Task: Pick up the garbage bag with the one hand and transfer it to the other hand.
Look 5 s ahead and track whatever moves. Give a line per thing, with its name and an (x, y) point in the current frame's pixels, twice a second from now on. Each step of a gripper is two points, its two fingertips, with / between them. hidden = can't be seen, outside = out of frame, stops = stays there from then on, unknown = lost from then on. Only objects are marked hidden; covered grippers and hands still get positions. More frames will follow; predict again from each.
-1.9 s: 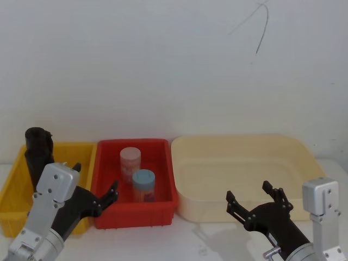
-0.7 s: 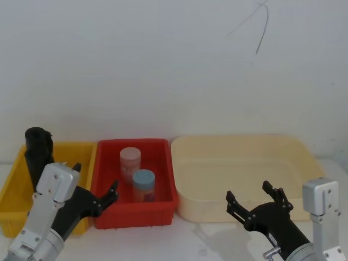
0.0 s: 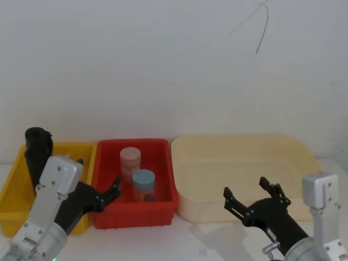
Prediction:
robot's left gripper: (85, 160)/(121, 178) (77, 151)/(117, 166) (14, 167)/(61, 177) outside/(27, 175) outside/(37, 161) outside/(27, 162) outside/(27, 161) (10, 149)/(46, 158) (18, 151)/(52, 158) (33, 153)/(64, 160) (38, 157)/(68, 164)
robot's right gripper: (226, 188)/(260, 178) (204, 166)/(237, 154) (155, 150)/(190, 137) (123, 154)/(158, 138) (117, 157)/(151, 140) (111, 157)/(145, 140) (108, 157)/(140, 140) (104, 157)/(136, 140) (101, 155)/(133, 140) (104, 154)/(135, 139) (109, 161)/(139, 146)

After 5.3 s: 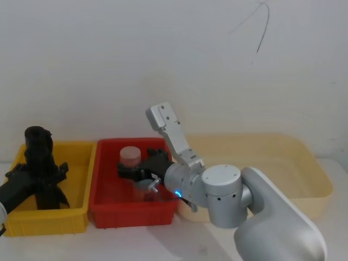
black garbage bag roll: (44, 181) (44, 181) (44, 181) (44, 181) (44, 181) (44, 181) (46, 181) (46, 181) (47, 178) (51, 165) (73, 123)
toothpick jar with blue lid: (144, 188) (145, 187) (145, 187) (144, 188) (142, 188) (140, 189) (140, 189) (140, 189) (140, 186) (140, 175) (152, 132)
robot's left gripper: (39, 158)/(69, 164) (39, 159)/(69, 165) (39, 159)/(69, 165) (39, 159)/(69, 165) (39, 159)/(69, 165) (41, 159)/(68, 164) (46, 160)/(63, 163) (47, 160)/(61, 163) (48, 161)/(61, 163) (50, 146)/(63, 149) (74, 96)/(87, 101)
robot's right gripper: (118, 164)/(146, 149) (130, 175)/(157, 160) (129, 184)/(155, 167) (125, 186)/(151, 170) (128, 184)/(145, 173) (128, 184)/(145, 173) (127, 184)/(145, 173) (128, 184)/(145, 173) (128, 184)/(145, 173) (127, 170)/(144, 160) (138, 118)/(158, 110)

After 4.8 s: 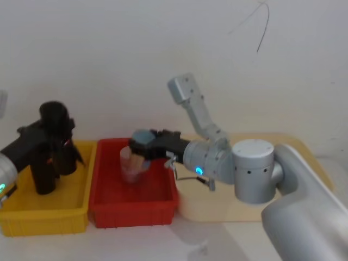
black garbage bag roll: (60, 138) (91, 101) (127, 94) (138, 93) (140, 93) (140, 92) stops
toothpick jar with blue lid: (141, 151) (167, 104) (208, 96) (242, 117) (242, 134) (237, 151) (230, 169) stops
robot's left gripper: (62, 115)/(75, 119) (96, 79)/(108, 83) (133, 73)/(143, 77) (144, 72)/(153, 76) (147, 72)/(156, 76) stops
robot's right gripper: (130, 139)/(149, 130) (159, 93)/(179, 85) (200, 86)/(221, 79) (233, 107)/(254, 102) (235, 125)/(255, 121) (229, 133)/(257, 127) (225, 135)/(256, 128) (209, 127)/(239, 117) (173, 116)/(203, 101) (141, 118)/(169, 98) (130, 117)/(158, 97)

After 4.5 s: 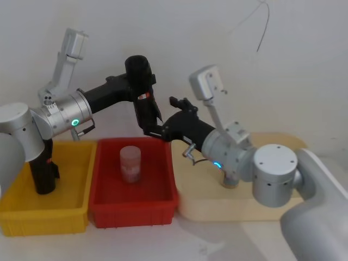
black garbage bag roll: (142, 92) (142, 92) (142, 92) (142, 92) (142, 92) (142, 93) (142, 93) (141, 93) (146, 92) (174, 88) (203, 84)
robot's right gripper: (141, 118)/(169, 98) (130, 117)/(158, 97) (129, 115)/(157, 98) (125, 111)/(153, 94) (123, 109)/(151, 93) (127, 105)/(145, 94) (128, 104)/(143, 95) (128, 104)/(143, 95) (128, 104)/(143, 95) (139, 96)/(155, 88) (180, 83)/(196, 78)

